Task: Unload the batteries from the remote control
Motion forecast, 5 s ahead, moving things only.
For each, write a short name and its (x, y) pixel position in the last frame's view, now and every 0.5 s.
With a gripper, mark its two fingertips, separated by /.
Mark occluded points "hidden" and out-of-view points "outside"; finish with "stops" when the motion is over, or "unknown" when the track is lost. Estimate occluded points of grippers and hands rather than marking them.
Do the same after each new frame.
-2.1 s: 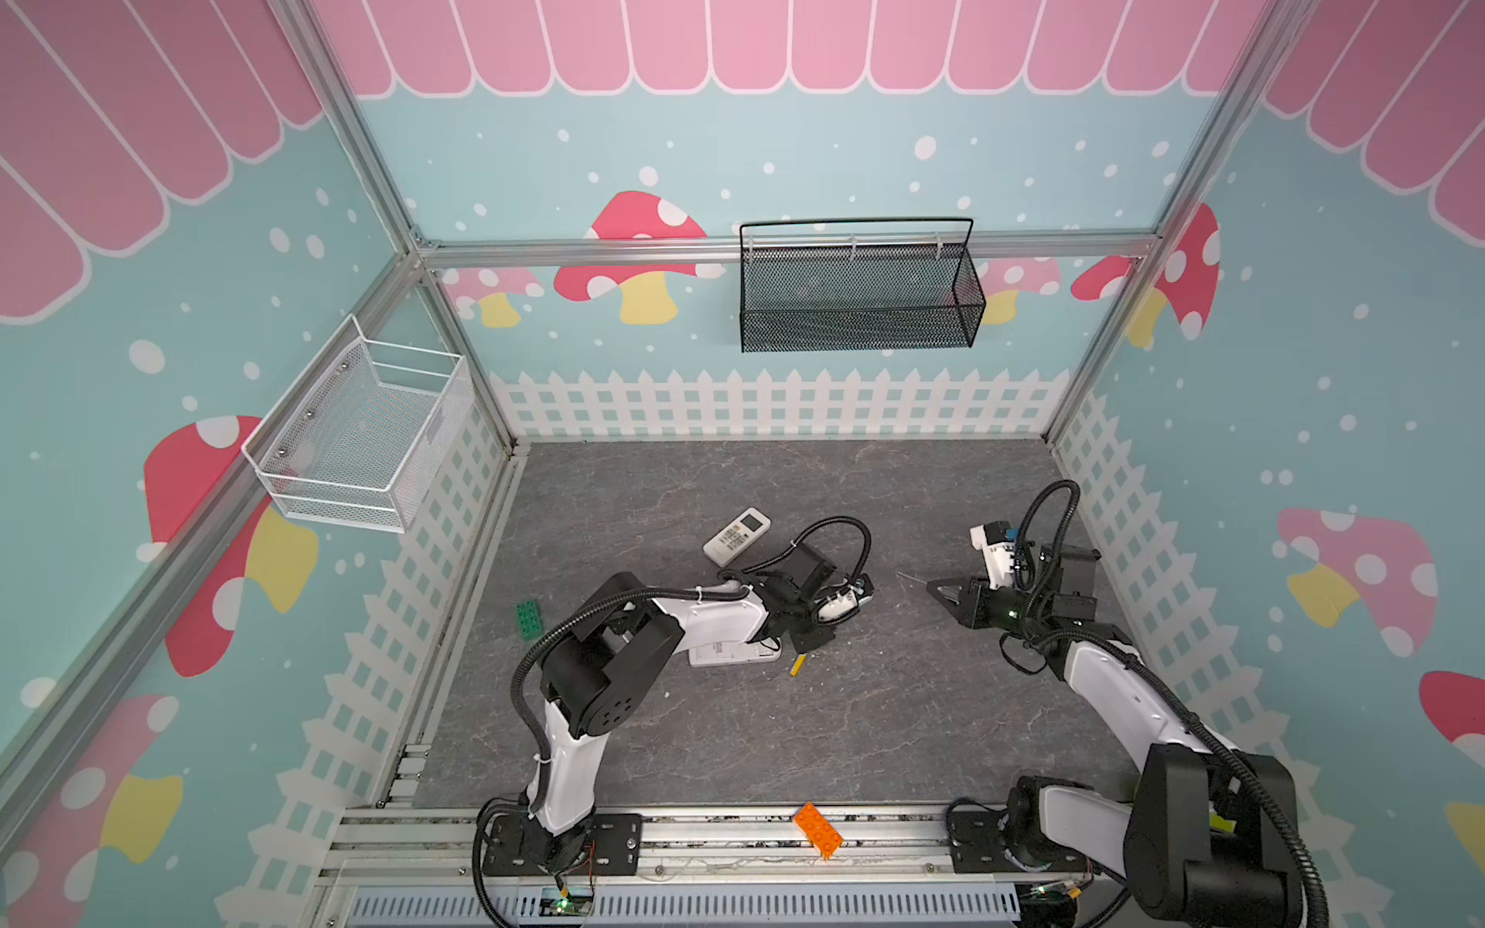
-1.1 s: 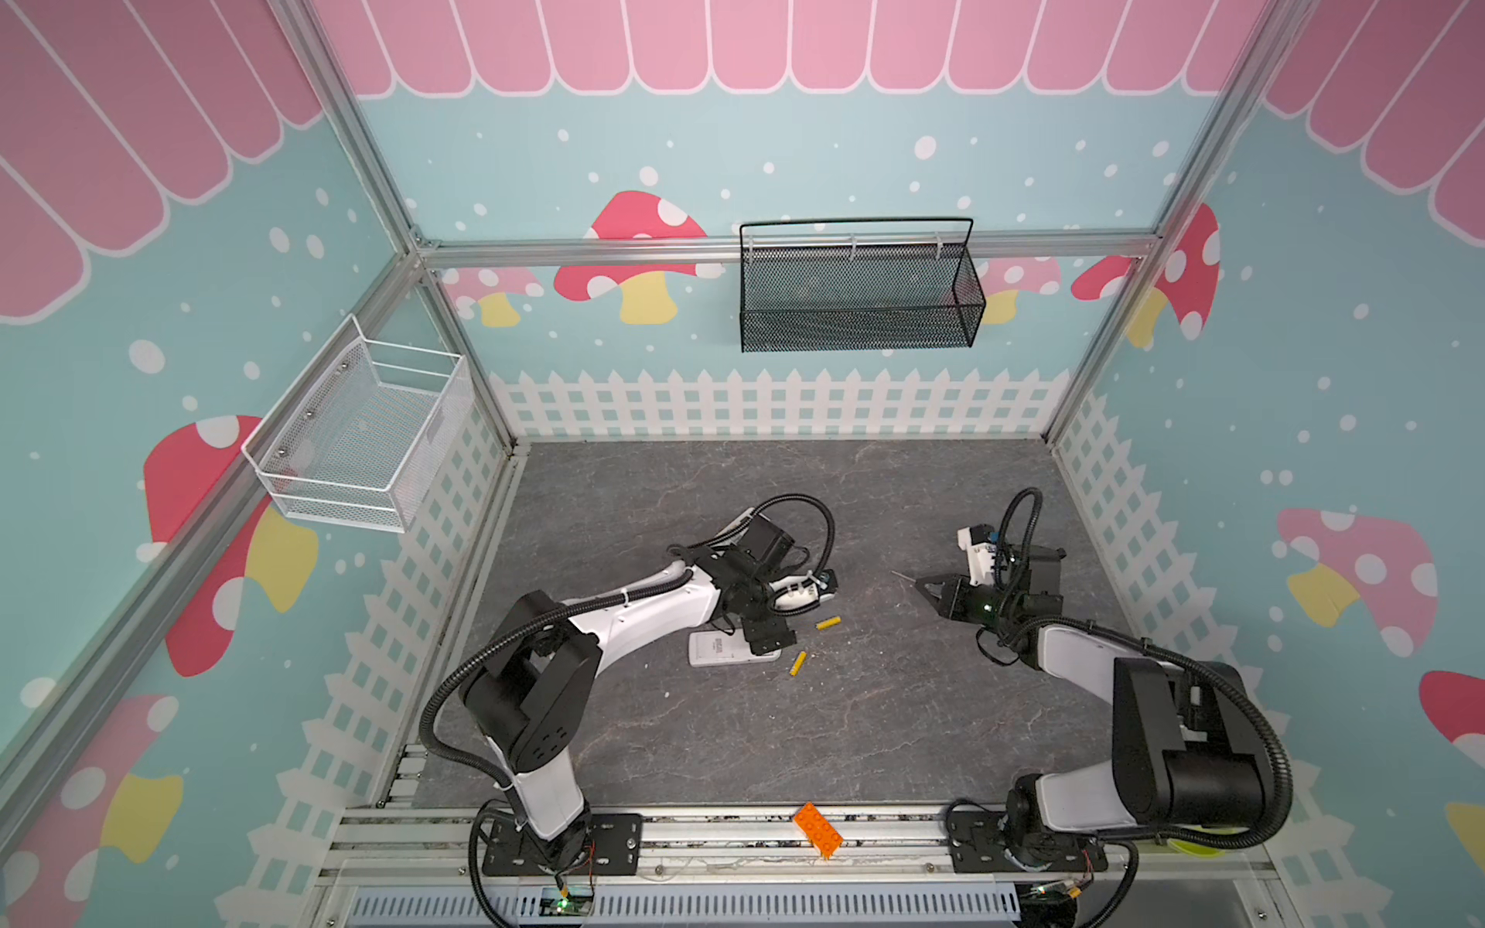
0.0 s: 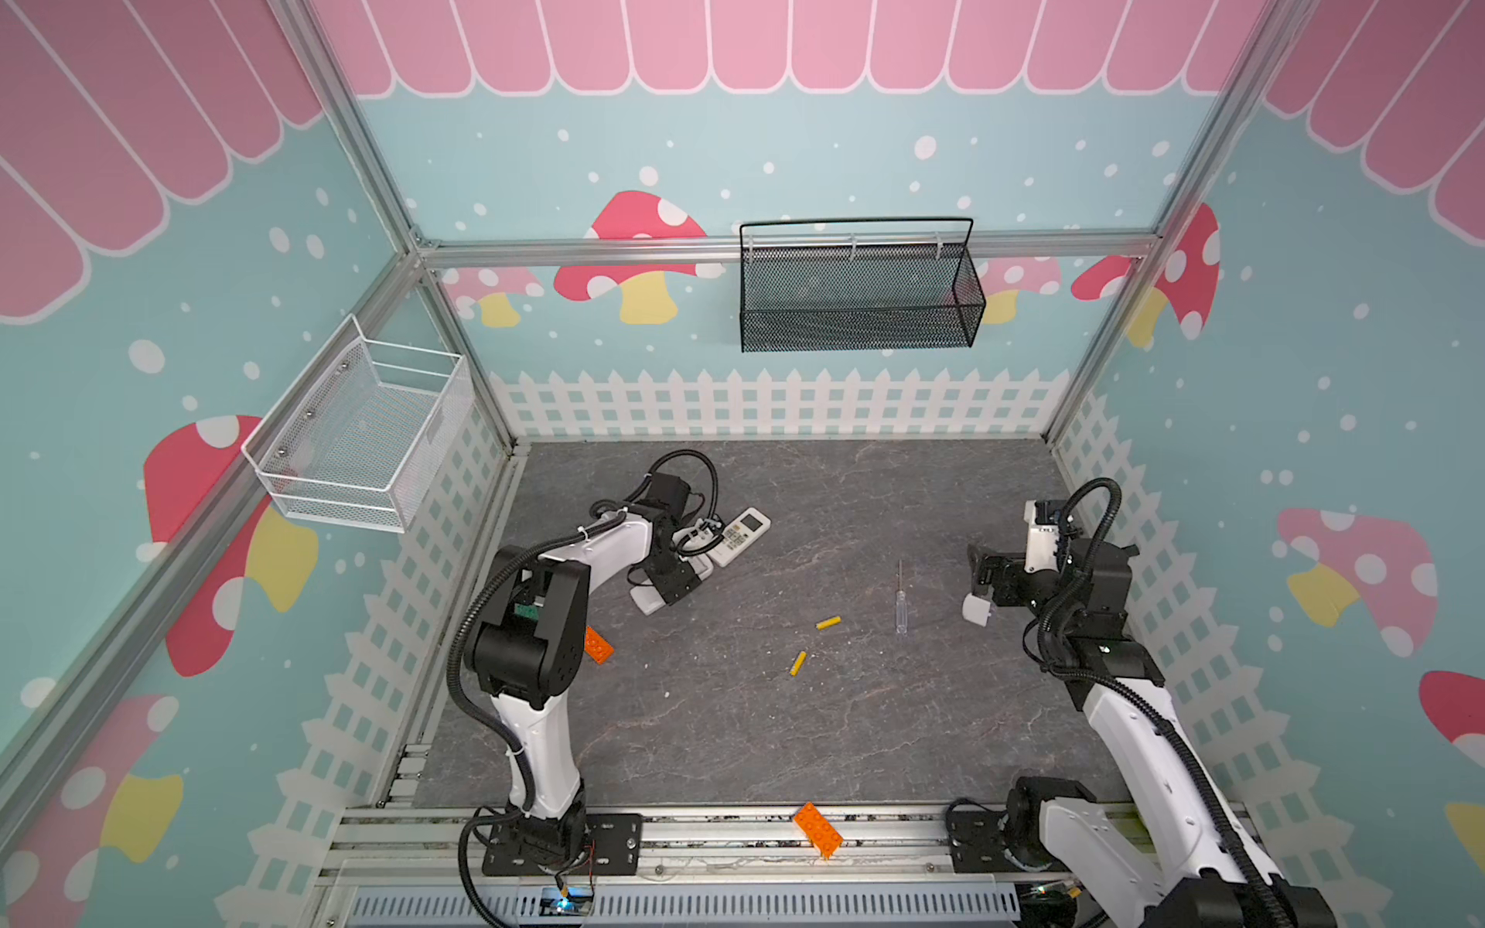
robot's left gripper: (733, 627)/(732, 682) (731, 632)/(728, 687) (731, 638)/(729, 686) (733, 644)/(731, 685) (738, 648)/(738, 674) (712, 620)/(718, 644) (680, 583)/(696, 610) (680, 533)/(707, 577) (709, 507)/(741, 541) (733, 515)/(761, 541) (753, 524)/(767, 538)
robot's right gripper: (917, 585)/(924, 586) (913, 587)/(923, 590) (911, 590)/(926, 593) (918, 558)/(951, 560) (944, 544)/(994, 545) (964, 541)/(1023, 544) (971, 545)/(1031, 546) (969, 551)/(1031, 549) (967, 554)/(1028, 551) (965, 556)/(1025, 554) (957, 563)/(1008, 562)

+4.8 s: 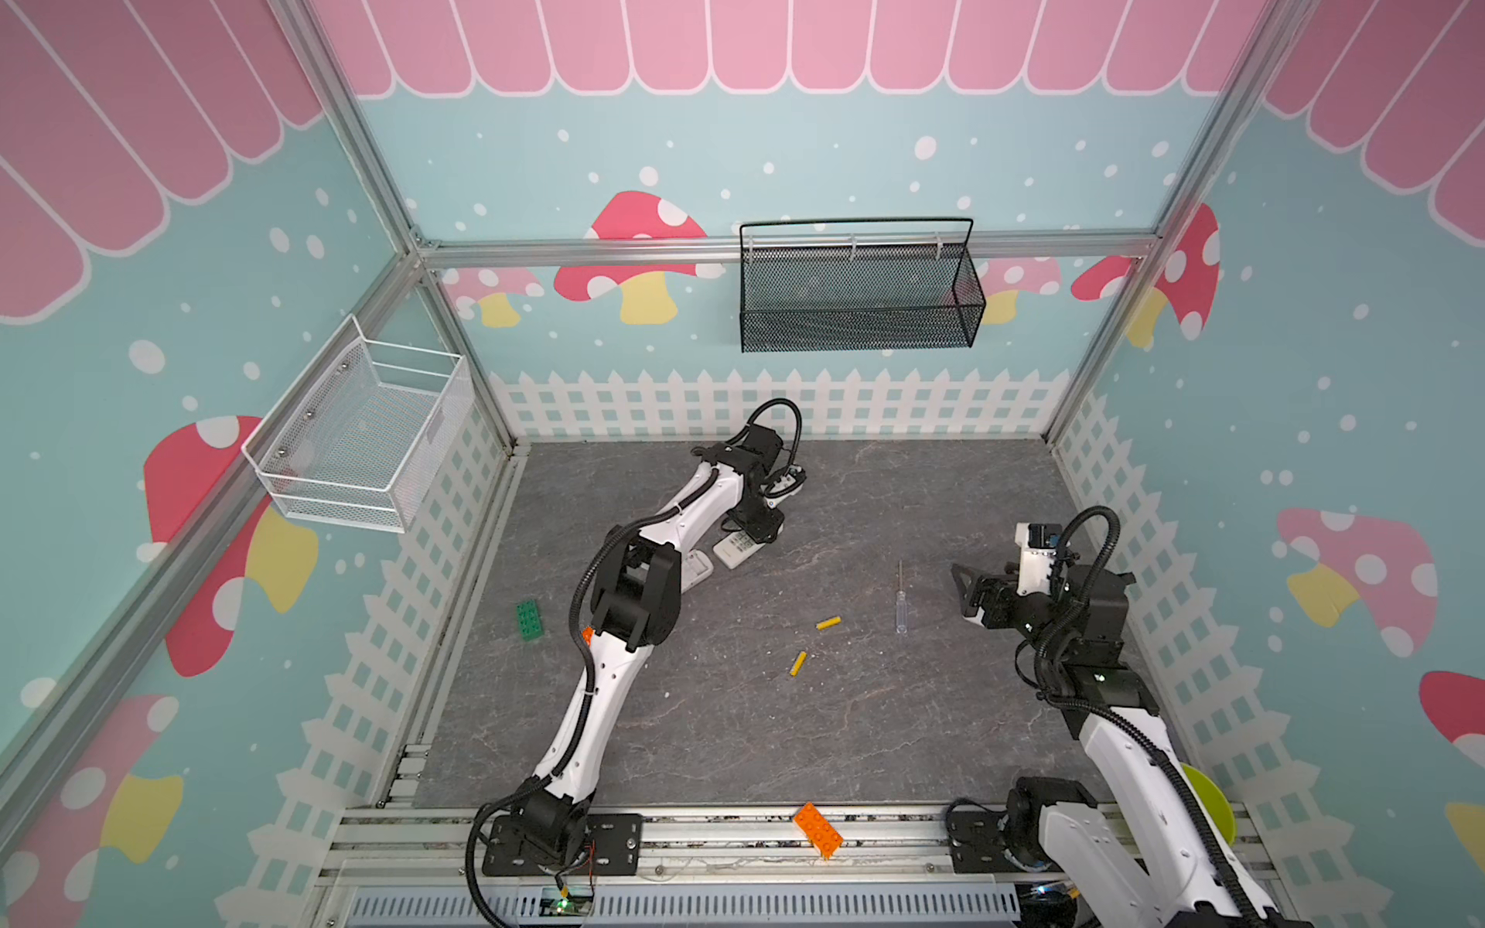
white remote control with display: (747, 538) (779, 492) (810, 463) (839, 460) (848, 461) (855, 464) (849, 478) (841, 495) (829, 506) (813, 508) (805, 505)
robot's left gripper: (750, 524)/(765, 539) (772, 494)/(788, 506) (807, 410)/(827, 415) (838, 434)/(859, 434) (843, 436)/(865, 437) (849, 438)/(872, 441) (835, 430)/(884, 439) (759, 452)/(797, 450) (772, 499)/(794, 475) (792, 513)/(806, 496) (802, 501)/(805, 495)
robot's right gripper: (962, 558)/(1019, 556) (950, 559)/(996, 560) (920, 539)/(955, 541) (862, 510)/(898, 501) (843, 490)/(875, 488) (844, 486)/(850, 487) (864, 483)/(873, 483) (891, 490)/(899, 483) (851, 511)/(853, 504) (841, 507)/(842, 502) (839, 504)/(841, 498)

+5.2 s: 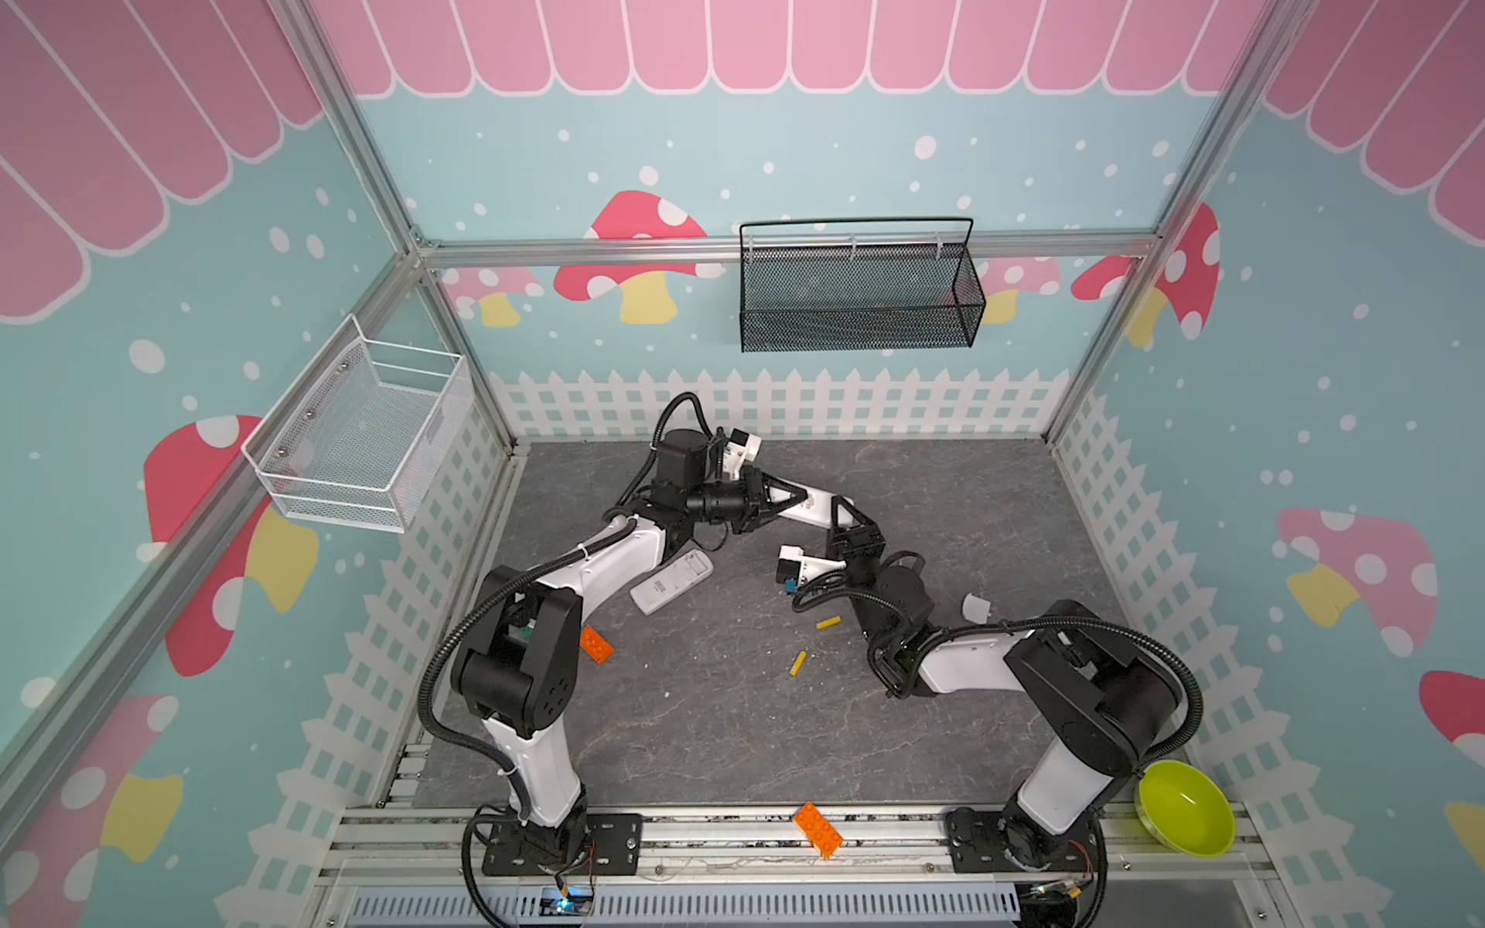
white remote control with display: (803, 503) (775, 524) (758, 547) (755, 549) (758, 546) (763, 542) (763, 548) (763, 554) (755, 555) (759, 564) (770, 587)
small white battery cover: (833, 510) (801, 534) (783, 557) (779, 560) (783, 555) (789, 551) (789, 558) (798, 568) (820, 587) (845, 587) (845, 587)
robot's left gripper: (801, 500)/(804, 495) (761, 524)/(765, 519) (754, 545)/(759, 543) (753, 542)/(757, 540) (754, 539)/(759, 537) (758, 536)/(762, 533) (758, 542)/(763, 539) (755, 550)/(760, 548) (752, 552)/(757, 549) (760, 559)/(765, 556) (754, 582)/(768, 576)
robot's right gripper: (833, 514)/(838, 497) (841, 574)/(853, 543) (813, 541)/(840, 530) (783, 556)/(798, 562) (785, 554)/(792, 558) (784, 548)/(791, 553) (789, 556)/(794, 561) (793, 566)/(797, 569) (815, 561)/(816, 562) (856, 544)/(866, 547) (898, 595)/(922, 599)

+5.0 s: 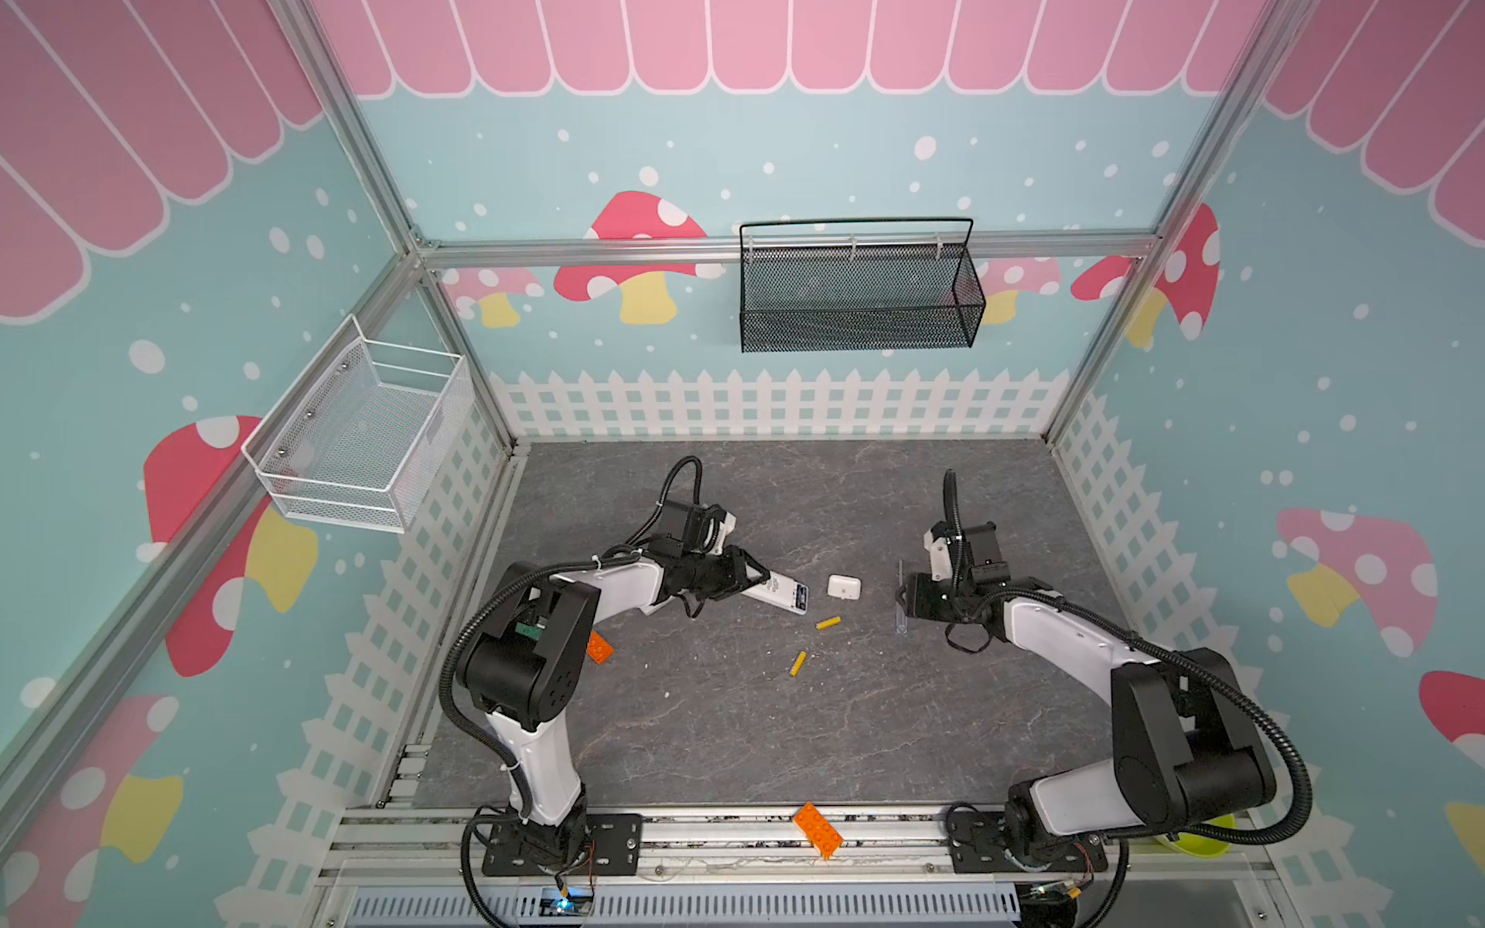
clear-handled screwdriver: (900, 603) (900, 603) (900, 603) (895, 593) (824, 545) (803, 570) (804, 566) (802, 553) (797, 548) stops
robot's left gripper: (754, 582)/(768, 576) (732, 596)/(755, 588) (725, 549)/(761, 547) (720, 520)/(758, 530) (736, 521)/(763, 531) (744, 537)/(758, 566) (733, 522)/(752, 528) (747, 530)/(759, 521) (763, 535)/(773, 527) (768, 541)/(775, 536) (771, 544)/(772, 544)
robot's right gripper: (898, 595)/(922, 599) (895, 619)/(921, 622) (904, 621)/(918, 623) (898, 600)/(906, 599) (843, 574)/(849, 567) (820, 603)/(824, 593) (834, 583)/(839, 573) (841, 564)/(845, 557) (837, 559)/(839, 552) (828, 561)/(830, 554) (825, 555)/(827, 549)

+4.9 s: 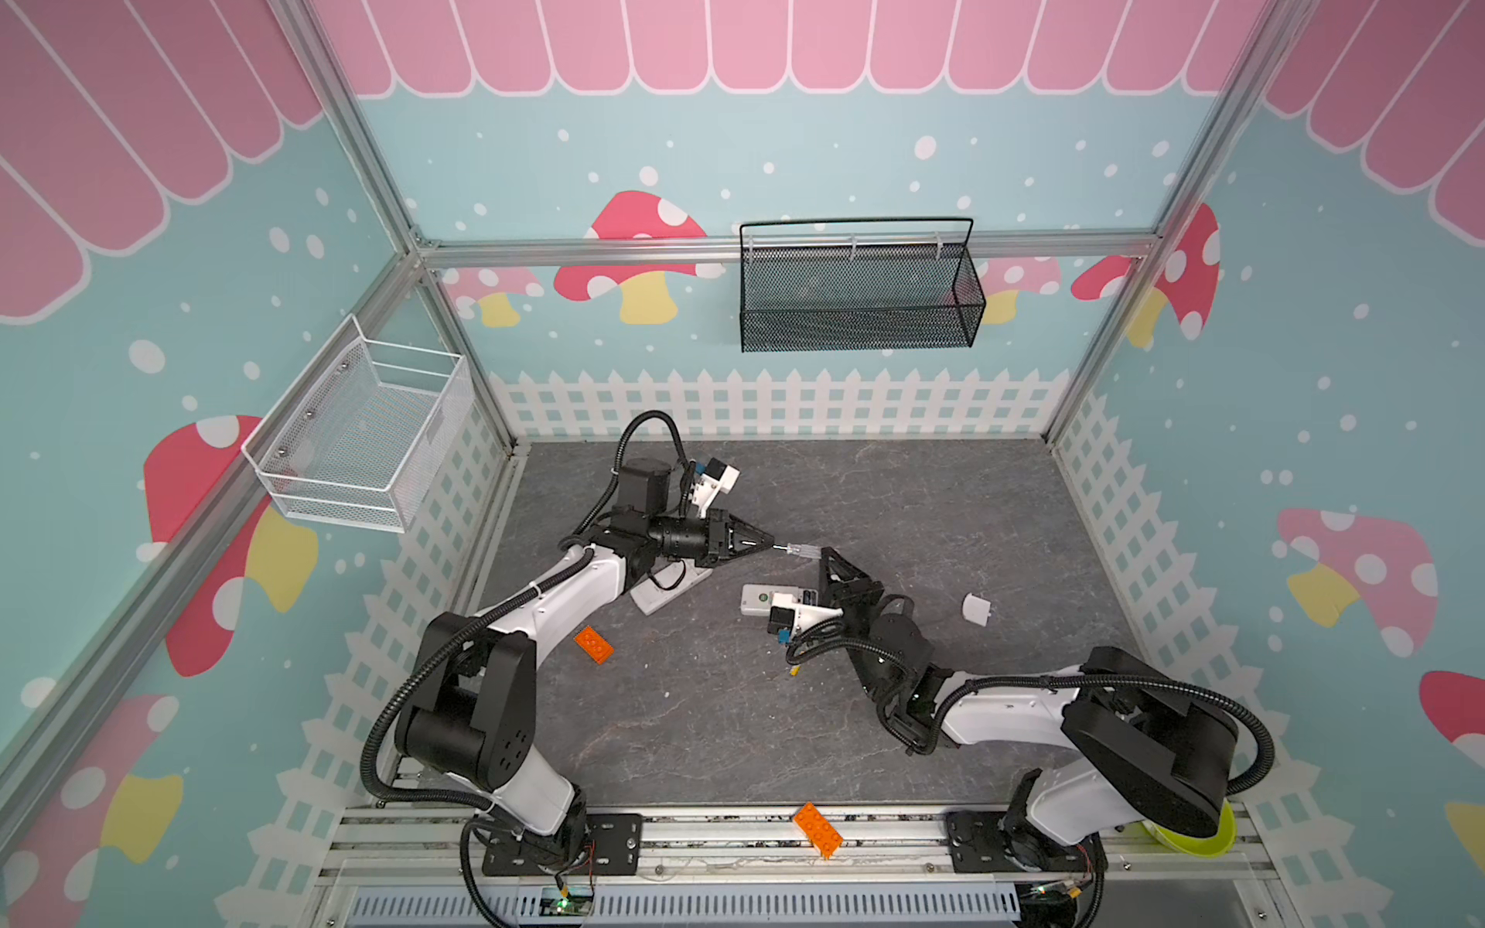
clear-handled screwdriver: (787, 548) (782, 543) (775, 526) (775, 517) (783, 519) (792, 524) (801, 527) (830, 538) (837, 550) (839, 559) (838, 563)
robot's left gripper: (770, 544)/(773, 542) (758, 534)/(758, 533) (746, 514)/(746, 513) (743, 510)/(744, 510) (758, 516)/(758, 516) (763, 517)/(763, 517) (758, 515)/(762, 514) (719, 447)/(733, 453) (766, 518)/(778, 541) (792, 545)/(798, 566) (807, 571)/(807, 572)
robot's right gripper: (825, 556)/(827, 549) (821, 568)/(840, 536) (819, 540)/(870, 505) (825, 524)/(846, 524) (805, 508)/(811, 511) (780, 516)/(781, 517) (781, 520)/(781, 521) (834, 529)/(836, 528) (837, 544)/(840, 541) (829, 556)/(830, 552) (825, 559)/(825, 555)

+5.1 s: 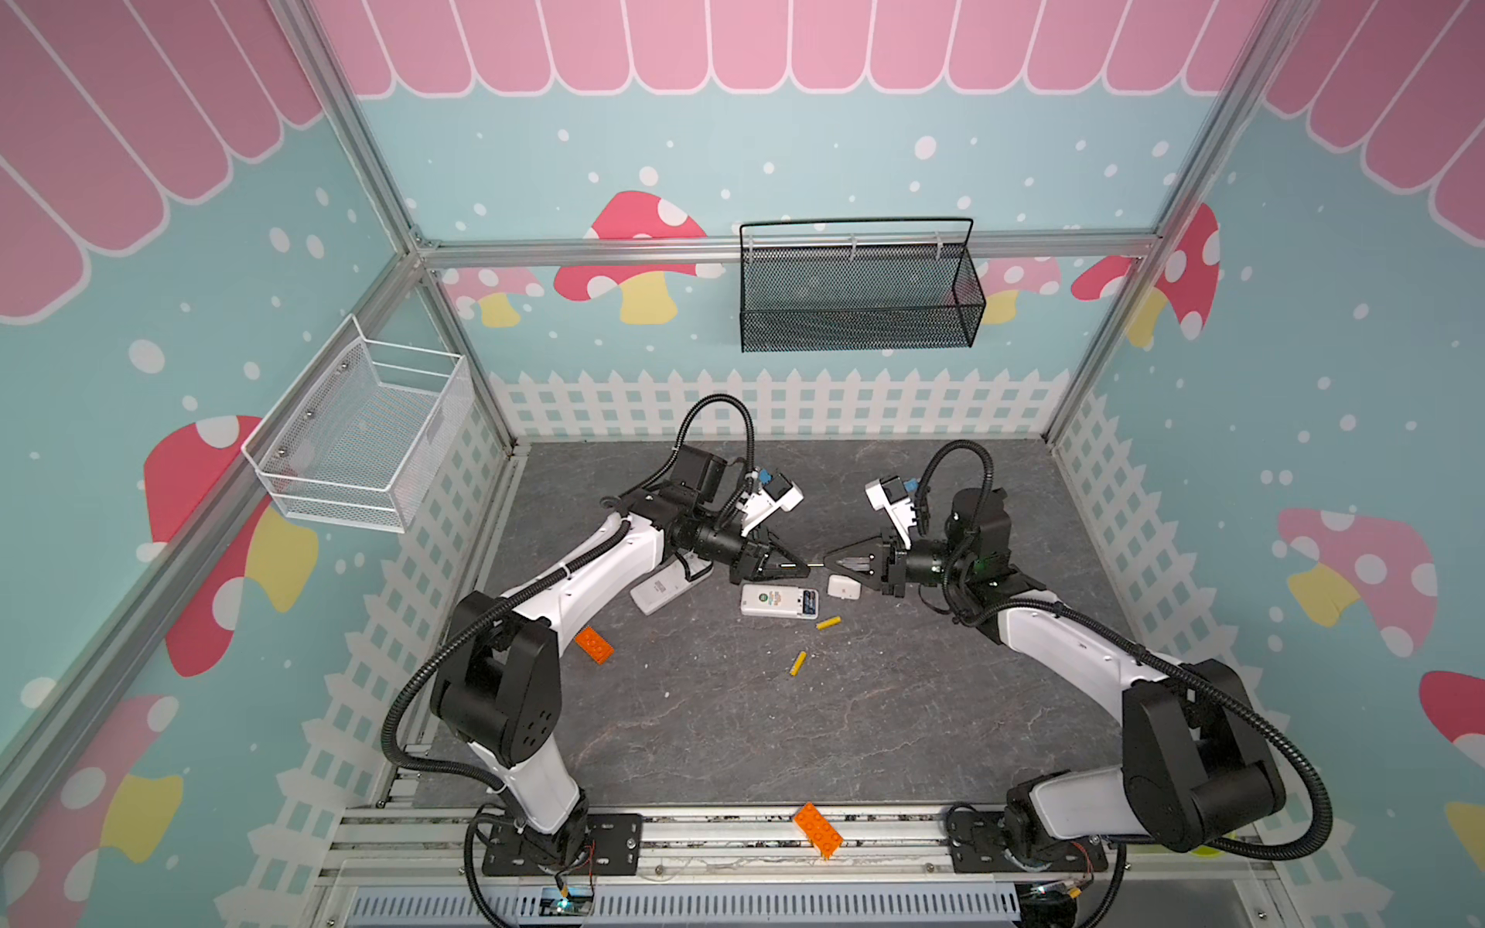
clear-handled screwdriver: (838, 564) (835, 568) (831, 573) (843, 578) (846, 587) (845, 597) stops
robot's left gripper: (807, 571)/(807, 572) (803, 572)/(804, 573) (790, 541)/(797, 568) (776, 557)/(778, 608) (793, 566)/(790, 614) (789, 579)/(785, 620) (780, 590)/(776, 619) stops
robot's right gripper: (825, 559)/(825, 555) (823, 568)/(824, 560) (826, 573)/(827, 569) (851, 580)/(855, 573) (853, 595)/(856, 587) (846, 617)/(848, 607) stops

